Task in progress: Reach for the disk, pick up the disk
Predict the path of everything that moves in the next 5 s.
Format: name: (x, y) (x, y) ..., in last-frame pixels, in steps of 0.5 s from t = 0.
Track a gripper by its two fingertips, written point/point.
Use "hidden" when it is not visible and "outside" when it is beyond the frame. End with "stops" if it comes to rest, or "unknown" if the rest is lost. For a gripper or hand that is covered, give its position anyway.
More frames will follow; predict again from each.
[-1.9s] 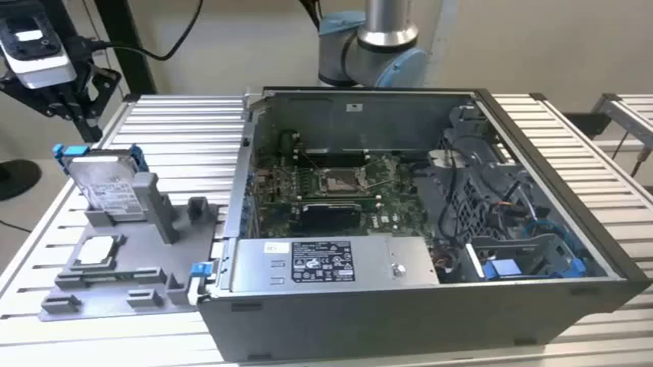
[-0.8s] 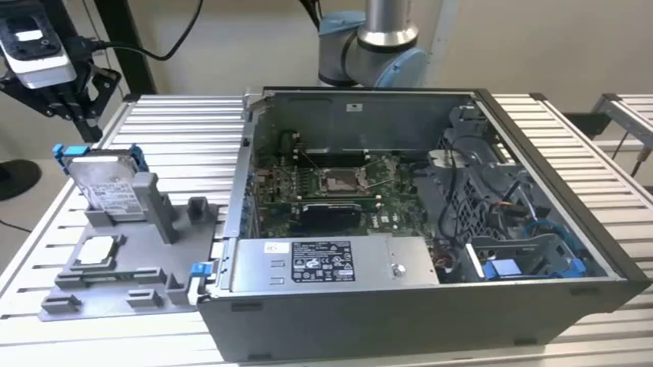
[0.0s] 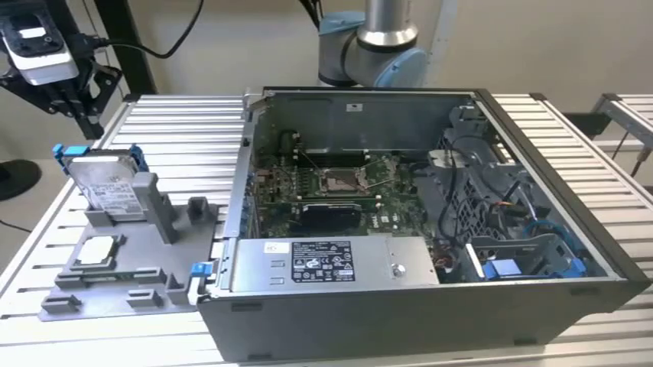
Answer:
black robot gripper: (92, 138)/(98, 137) (83, 137)/(89, 136) (74, 135)/(80, 134) (66, 135)/(73, 134) stops

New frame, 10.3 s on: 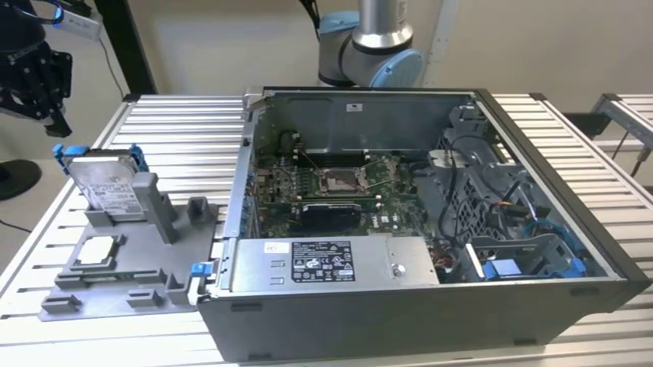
black robot gripper: (60, 137)/(65, 134) (61, 137)/(66, 134) (61, 137)/(66, 134) (62, 137)/(66, 134) (62, 137)/(66, 134) (62, 137)/(66, 134) (60, 139)/(68, 131) (56, 143)/(71, 126) (52, 145)/(74, 123) stops

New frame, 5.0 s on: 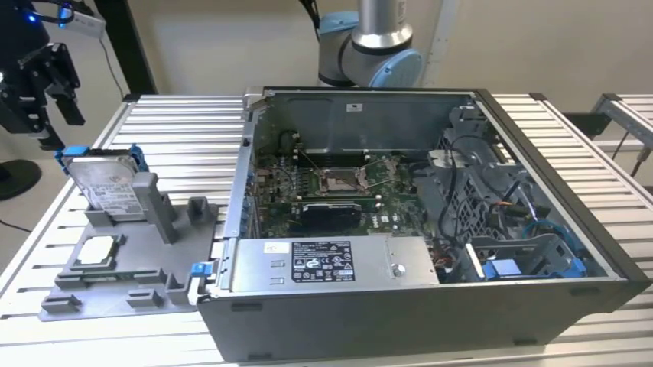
black robot gripper: (54, 149)/(77, 124) (56, 152)/(78, 127) (58, 155)/(80, 129) (60, 157)/(82, 132) (61, 160)/(83, 134) (63, 162)/(84, 137) (65, 164)/(85, 139) (66, 166)/(86, 141) (67, 168)/(88, 143) stops

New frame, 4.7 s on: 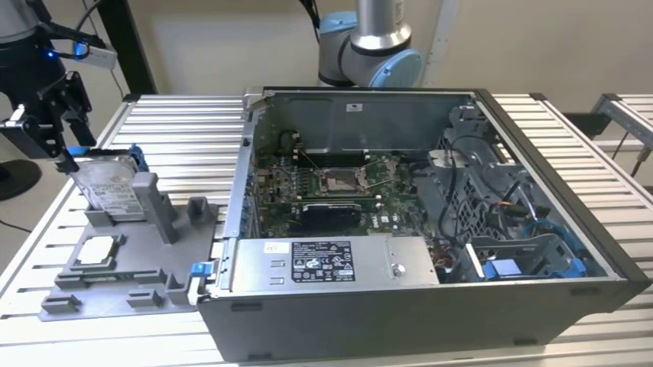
black robot gripper: (69, 171)/(89, 146) (69, 171)/(89, 146) (70, 172)/(89, 146) (71, 174)/(90, 148) (72, 175)/(91, 150) (74, 177)/(93, 153) (76, 180)/(95, 156) (78, 182)/(97, 158) (81, 185)/(98, 161) (83, 188)/(100, 163) (85, 189)/(102, 165)

